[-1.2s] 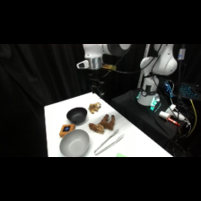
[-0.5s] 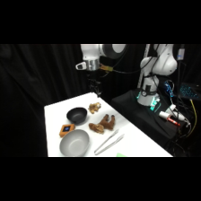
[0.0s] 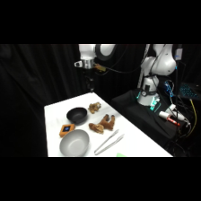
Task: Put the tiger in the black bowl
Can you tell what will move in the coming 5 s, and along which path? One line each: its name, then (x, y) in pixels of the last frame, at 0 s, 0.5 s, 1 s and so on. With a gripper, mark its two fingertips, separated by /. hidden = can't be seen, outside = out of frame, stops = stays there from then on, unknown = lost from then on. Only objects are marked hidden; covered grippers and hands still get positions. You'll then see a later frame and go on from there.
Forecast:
small plush tiger: (94, 108) (94, 108) (94, 108) (94, 108) (94, 107) (94, 105) (92, 102) (86, 96) (79, 97) (74, 102) (75, 108)
gripper: (89, 88)/(92, 92) (90, 91)/(92, 95) (94, 97)/(95, 102) (95, 103)/(96, 107) (95, 105)/(96, 109) (94, 106)/(94, 107) (94, 102)/(95, 103) (88, 96)/(89, 97) (80, 97)/(80, 98) (76, 102)/(77, 104) (76, 104)/(77, 109)

